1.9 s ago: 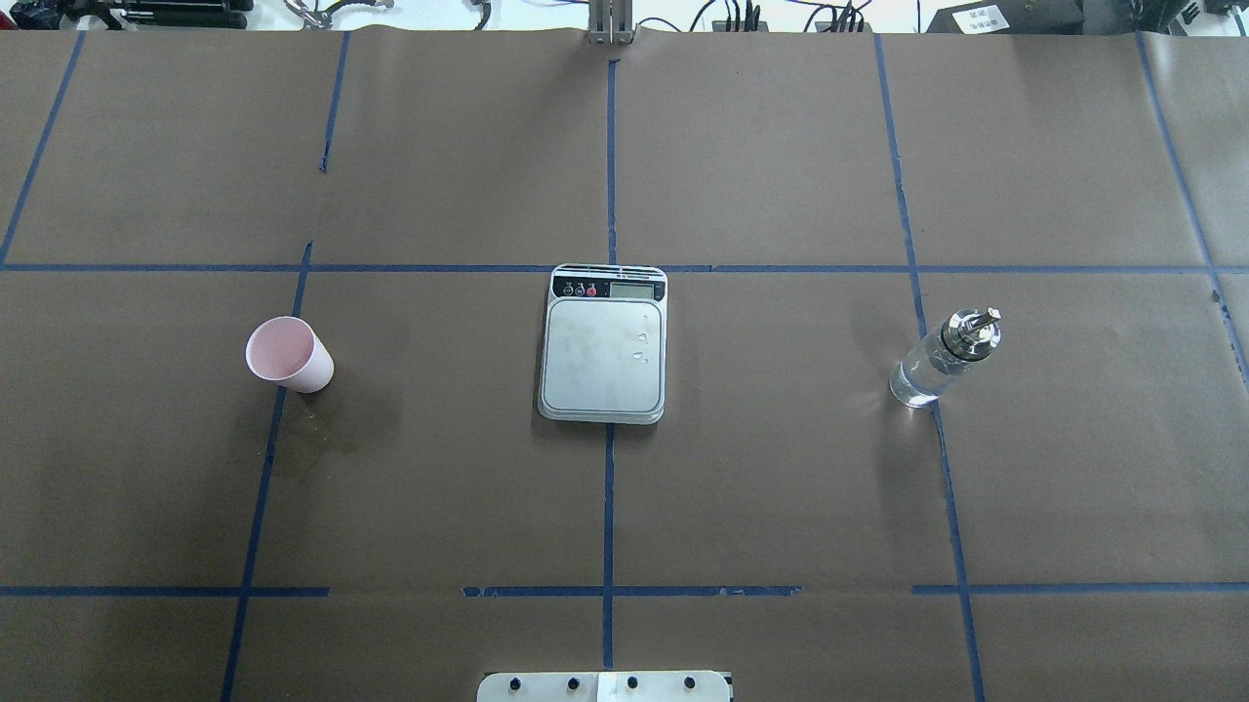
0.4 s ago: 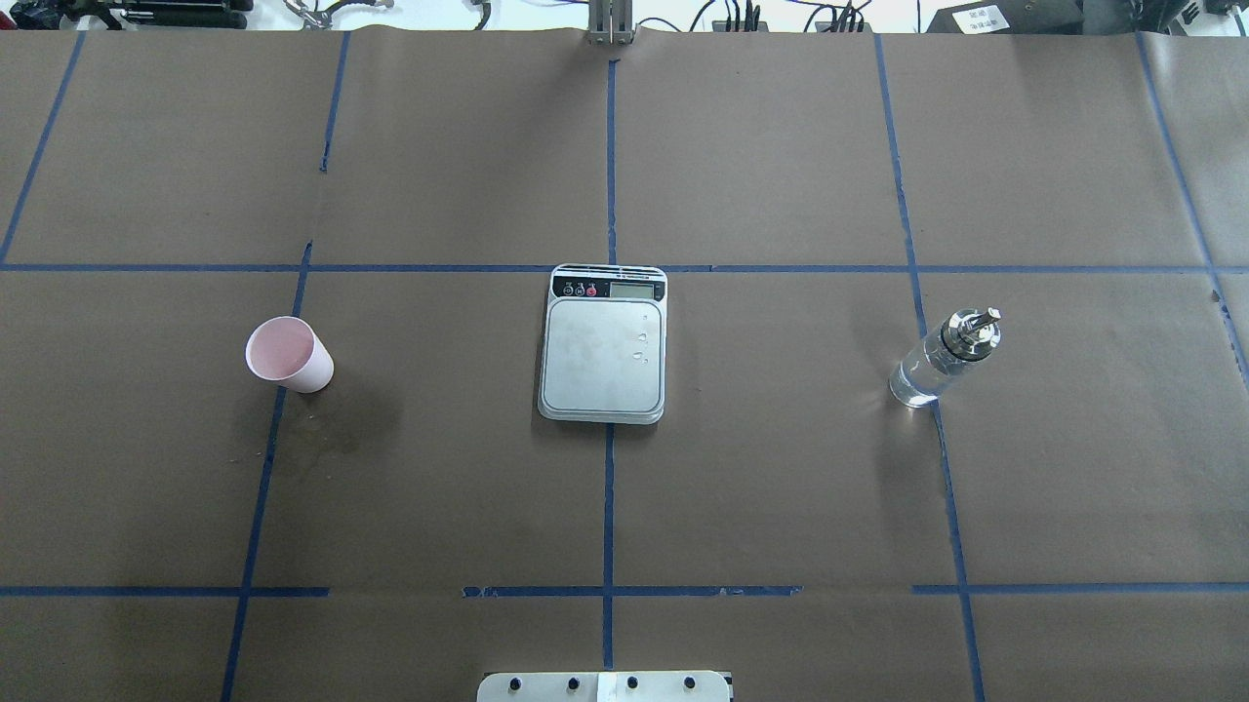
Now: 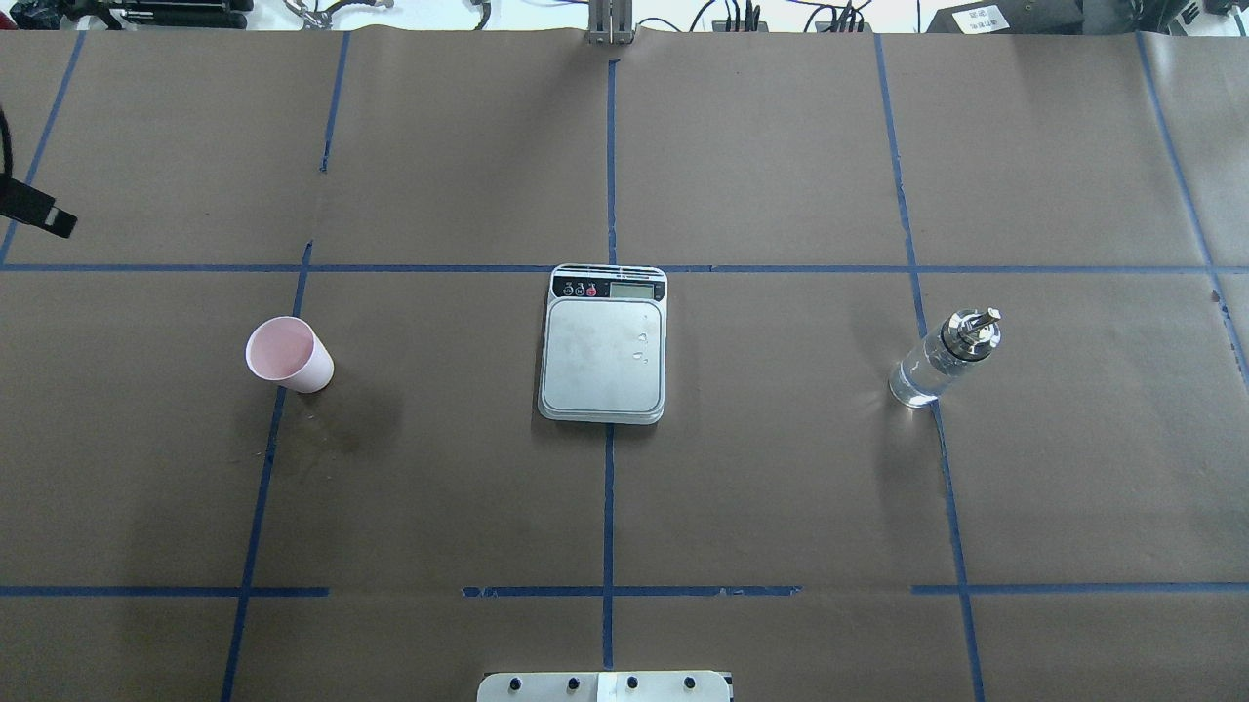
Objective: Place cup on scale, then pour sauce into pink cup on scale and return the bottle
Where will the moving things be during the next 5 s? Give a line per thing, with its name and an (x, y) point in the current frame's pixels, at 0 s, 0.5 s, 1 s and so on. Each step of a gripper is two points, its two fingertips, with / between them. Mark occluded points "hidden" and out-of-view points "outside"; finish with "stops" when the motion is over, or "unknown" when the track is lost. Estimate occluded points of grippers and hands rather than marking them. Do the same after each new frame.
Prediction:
pink cup: (289, 355) (289, 355) (289, 355) (289, 355) (289, 355) (288, 348) (285, 329) (345, 299) (495, 281) (579, 314) (605, 330)
robot's left gripper: outside/(67, 227) (123, 285)/(203, 277) (177, 327)/(255, 316) (196, 347)/(272, 339) (208, 354)/(282, 347) (237, 355)/(272, 352) (249, 344)/(252, 343) (291, 286)/(294, 286) (458, 287)/(461, 286) (562, 322)/(565, 321) (572, 337)/(574, 336)

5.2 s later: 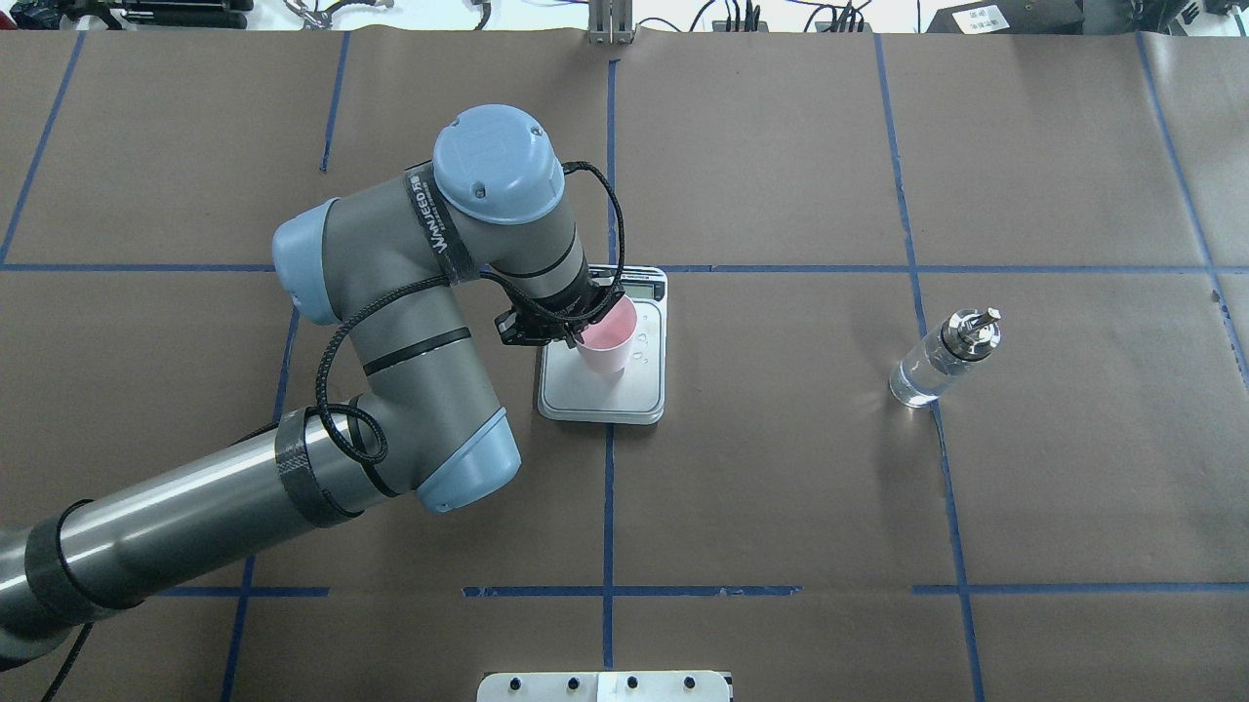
robot's left gripper: (570, 338)/(573, 337) (552, 342)/(595, 324) (503, 305)/(587, 276) (402, 271)/(494, 248) (304, 260)/(402, 248) (244, 250)/(342, 248) (187, 264)/(282, 276) (94, 245)/(180, 287) outside/(76, 273) outside/(41, 260) outside/(38, 259)
robot's right gripper: outside outside outside outside (1094, 371)/(1192, 394) (981, 415)/(1073, 434) (951, 421)/(1039, 434) (935, 413)/(1019, 419) (918, 417)/(995, 418) (910, 416)/(987, 416) (921, 401)/(999, 401)

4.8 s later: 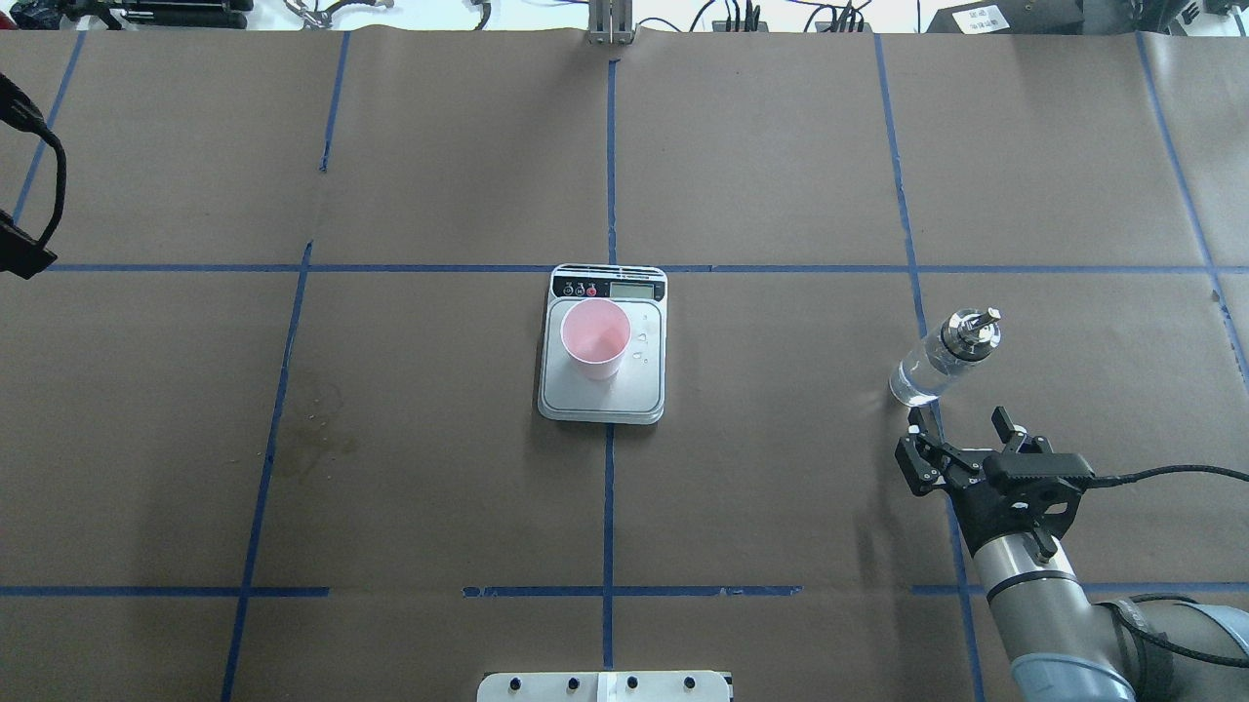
clear glass bottle with metal spout: (943, 359) (943, 359) (943, 359) (943, 359) (944, 358) (946, 357) (946, 357) (941, 350) (920, 303) (915, 257) (892, 233)
robot's left gripper: outside/(39, 259) outside/(39, 258) outside/(36, 256) outside/(33, 249) outside/(31, 243) outside/(31, 242) outside/(32, 241) outside/(32, 239) outside/(28, 233) outside/(21, 228) outside
robot's right gripper: (916, 410)/(993, 410) (925, 391)/(1003, 392) (905, 381)/(981, 382) (906, 371)/(983, 373) (910, 364)/(987, 366) (906, 354)/(979, 356) (907, 346)/(977, 349) (905, 335)/(957, 338) (877, 293)/(931, 289) (873, 252)/(933, 247) (858, 240)/(920, 222)

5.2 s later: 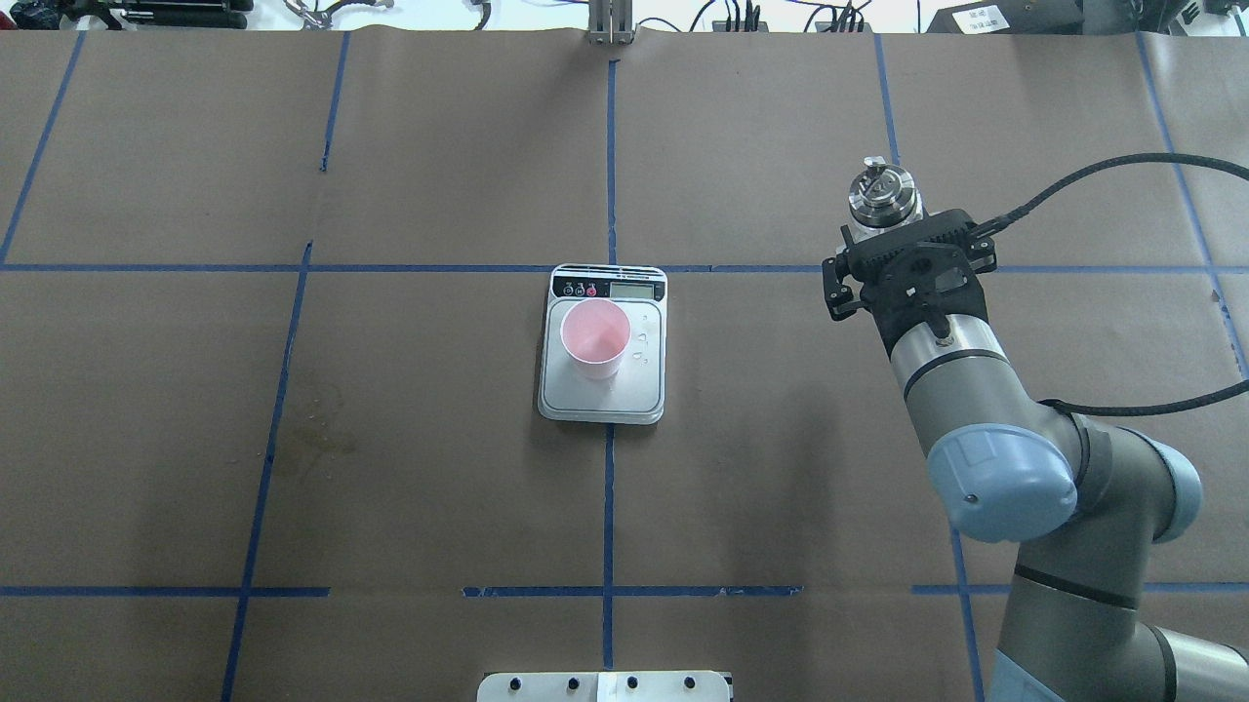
clear glass bottle with metal spout: (878, 226) (850, 218) (821, 218) (778, 231) (763, 240) (760, 247) (756, 252) (753, 256) stops
robot's right gripper: (848, 231)/(909, 208) (817, 214)/(877, 188) (806, 221)/(860, 191) (761, 231)/(807, 200) (762, 246)/(799, 213) (758, 248)/(785, 211) (751, 249)/(772, 213) (748, 254)/(765, 219) stops

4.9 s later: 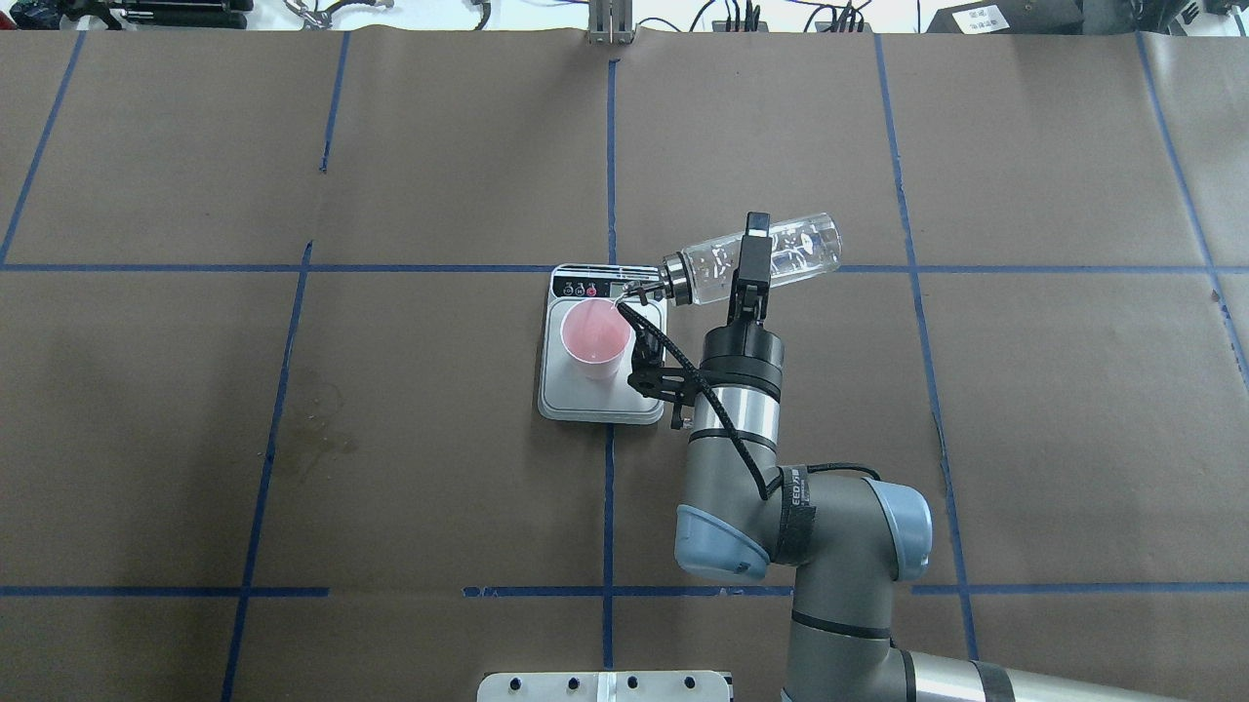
robot's right gripper: (753, 252)/(758, 218) (753, 252)/(758, 217) (753, 250)/(758, 216) (754, 250)/(759, 216) (754, 250)/(759, 217) (754, 250)/(760, 217) (753, 250)/(760, 217) (752, 251)/(759, 218) (746, 250)/(756, 216) (733, 256)/(750, 221) (699, 263)/(736, 226)

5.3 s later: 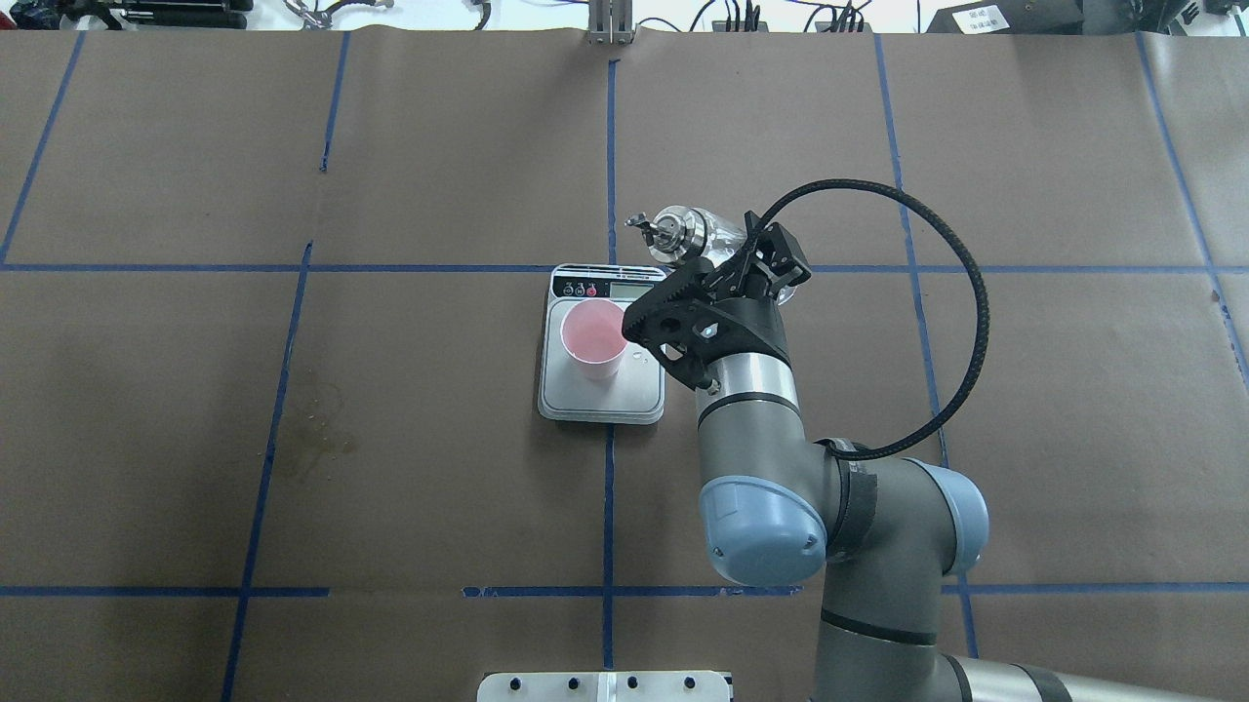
clear glass bottle with metal spout: (722, 250) (799, 245) (876, 240) (923, 243) (946, 252) (953, 268) (950, 286) (950, 294) stops
robot's right gripper: (704, 256)/(752, 222) (783, 252)/(840, 231) (856, 236)/(917, 232) (893, 240)/(951, 245) (910, 238)/(965, 245) (922, 251)/(975, 257) (913, 272)/(966, 277) (914, 280)/(967, 284) (916, 287)/(968, 291) stops

